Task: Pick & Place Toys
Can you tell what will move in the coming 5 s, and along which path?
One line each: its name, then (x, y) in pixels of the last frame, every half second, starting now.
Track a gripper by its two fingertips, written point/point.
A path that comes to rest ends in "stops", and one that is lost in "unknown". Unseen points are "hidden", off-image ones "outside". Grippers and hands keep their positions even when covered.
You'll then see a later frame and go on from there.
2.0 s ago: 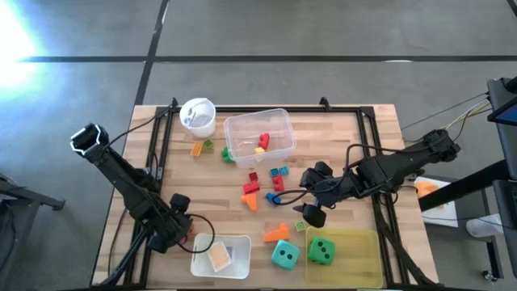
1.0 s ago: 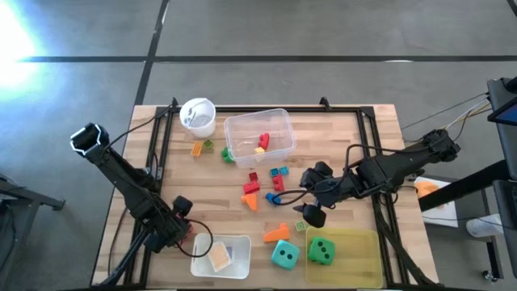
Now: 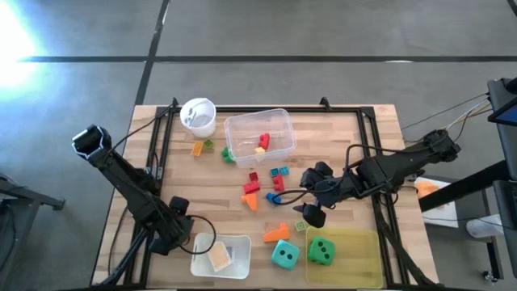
red foam die: (179, 235) (179, 236) (180, 238) (181, 237) (182, 230) (198, 210) (230, 207) (248, 198) (253, 197) stops
robot's left gripper: (178, 223)/(170, 241) (177, 228)/(172, 242) (179, 231)/(175, 240) (179, 236)/(178, 238) (183, 223)/(182, 224) (199, 206)/(199, 207) (227, 200)/(227, 200) (243, 189)/(243, 189) (246, 188)/(246, 188) (250, 190)/(250, 190) (251, 191)/(251, 191)
robot's right gripper: (294, 208)/(300, 187) (293, 208)/(299, 187) (293, 208)/(299, 187) (293, 208)/(299, 187) (293, 208)/(299, 187) (288, 198)/(296, 176) (277, 198)/(284, 174) (271, 206)/(275, 181) (262, 212)/(264, 186) (258, 206)/(258, 183) (257, 205)/(257, 191)

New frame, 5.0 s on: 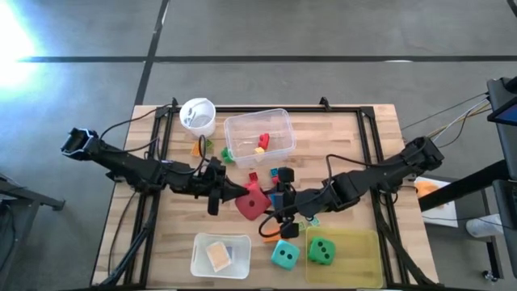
red foam die: (253, 201) (254, 201) (257, 205) (274, 213) (305, 219) (340, 233) (358, 256) (358, 257) (350, 255) (341, 256) (338, 254)
robot's left gripper: (251, 191)/(251, 191) (251, 188)/(251, 195) (250, 184)/(252, 195) (246, 180)/(249, 190) (234, 176)/(237, 187) stops
robot's right gripper: (257, 205)/(257, 191) (260, 207)/(260, 195) (264, 213)/(264, 203) (277, 219)/(276, 211) (313, 222)/(313, 215) (353, 230)/(354, 226) (369, 259)/(370, 256) (361, 253)/(362, 251) (360, 253)/(360, 252) (343, 252)/(343, 251) (341, 249)/(341, 249)

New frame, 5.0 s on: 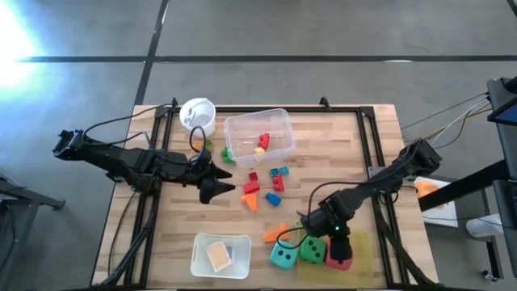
robot's left gripper: (233, 176)/(236, 188) (233, 177)/(235, 188) (232, 177)/(235, 189) (231, 178)/(234, 190) (226, 181)/(232, 189) (207, 176)/(216, 187) (200, 174)/(205, 189) stops
robot's right gripper: (341, 249)/(341, 249) (338, 248)/(338, 245) (337, 252)/(337, 240) (336, 254)/(339, 237) (315, 217)/(328, 207) (281, 186)/(297, 182) (264, 183)/(280, 184) (269, 182)/(286, 181) stops

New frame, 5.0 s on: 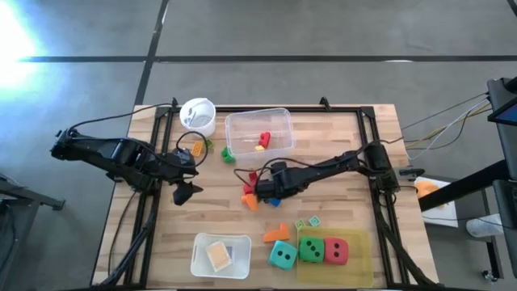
red toy block: hidden hidden hidden hidden hidden hidden (267, 130) hidden hidden (263, 140) (268, 143)
robot's right gripper: (269, 183)/(286, 181) (271, 187)/(286, 184) (275, 187)/(283, 185) (270, 192)/(277, 189) (263, 177)/(270, 173) (258, 133)/(266, 130) (252, 126)/(260, 125) (247, 123)/(254, 123) (247, 132)/(254, 133) (250, 138)/(257, 138) (259, 142)/(266, 142)

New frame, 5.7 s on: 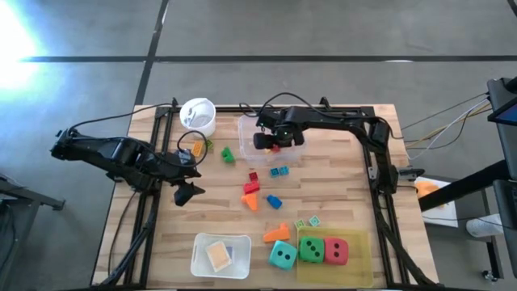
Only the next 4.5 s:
robot's right gripper: (269, 148)/(276, 147) (271, 150)/(277, 148) (274, 149)/(275, 149) (272, 149)/(276, 148) (266, 145)/(278, 141) (267, 172)/(278, 162) (274, 199)/(287, 190) (270, 208)/(282, 199) (270, 207)/(280, 196) (272, 210)/(282, 200)

